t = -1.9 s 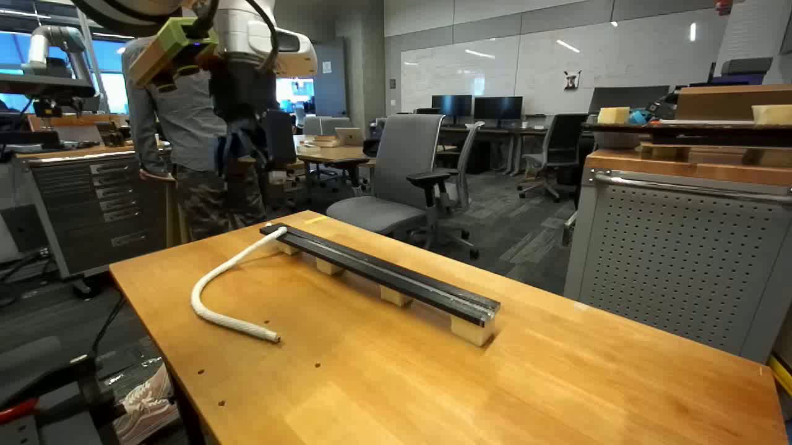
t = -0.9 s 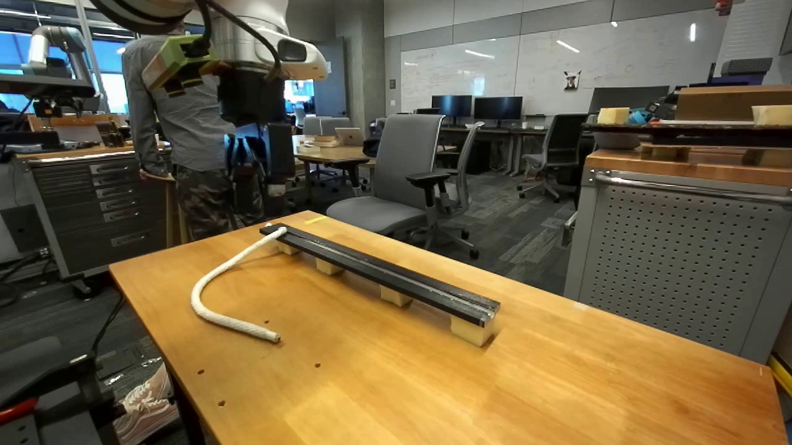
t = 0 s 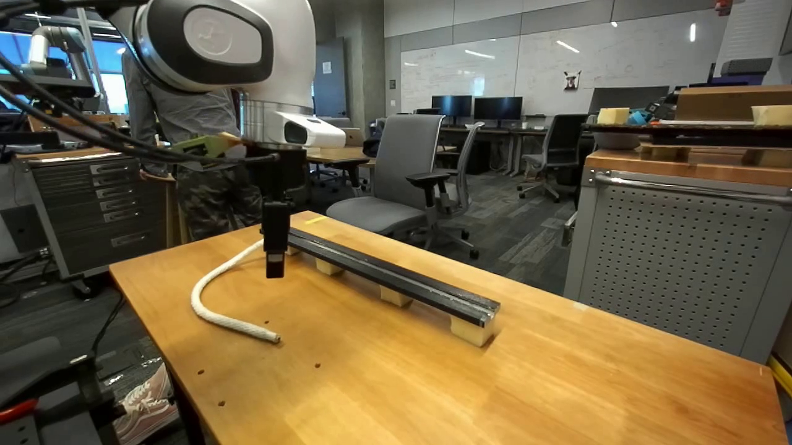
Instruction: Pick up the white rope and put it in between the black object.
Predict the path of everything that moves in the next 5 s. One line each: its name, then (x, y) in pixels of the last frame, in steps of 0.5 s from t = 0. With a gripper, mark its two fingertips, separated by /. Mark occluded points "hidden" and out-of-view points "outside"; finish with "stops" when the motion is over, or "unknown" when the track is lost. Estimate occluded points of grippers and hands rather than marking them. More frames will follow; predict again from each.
white rope: (220, 286) (220, 286) (220, 286) (220, 286) (220, 286) (220, 286) (222, 286) (227, 285) (242, 280) (275, 265) (303, 246)
gripper: (276, 277)/(276, 254) (274, 300)/(285, 271) (256, 323)/(274, 293) (261, 331)/(282, 300) (273, 338)/(294, 307) (269, 344)/(293, 314) (269, 336)/(284, 319) (277, 329)/(280, 326) (301, 310)/(304, 306) (333, 250)/(335, 247) (354, 196)/(355, 193)

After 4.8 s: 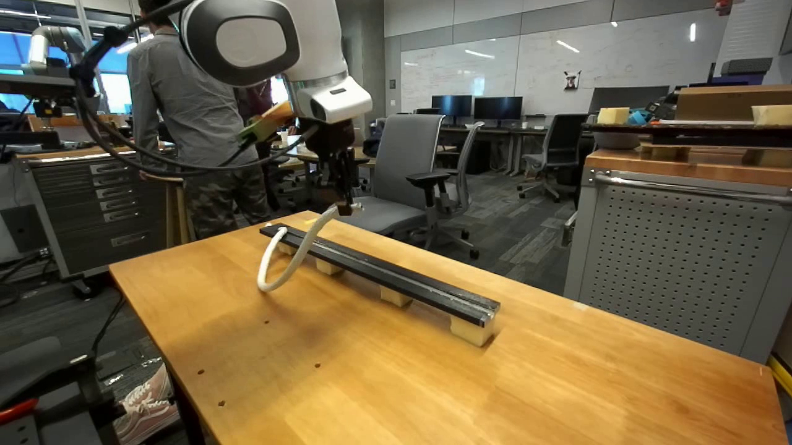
white rope: (292, 255) (319, 233) (336, 204) (352, 175) (359, 203) (367, 232) (370, 246) (370, 259) (374, 265) stops
gripper: (346, 216)/(348, 212) (366, 170)/(367, 167) (377, 128)/(378, 125) (392, 91)/(393, 88) (398, 123)/(399, 121) (411, 171)/(412, 168) (420, 196)/(421, 193) (430, 241)/(431, 238) (446, 268)/(447, 265) (471, 272)/(472, 269) (459, 301)/(460, 298)

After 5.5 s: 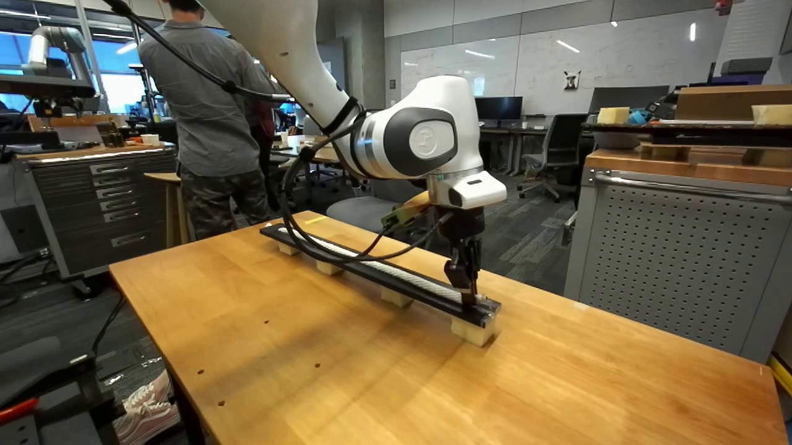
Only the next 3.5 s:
gripper: (470, 305)/(472, 302) (480, 309)/(482, 306) (481, 311)/(486, 302) (482, 312)/(497, 288) (452, 257)/(461, 234) (399, 218)/(399, 204) (348, 216)/(337, 207) (301, 223)/(280, 215)

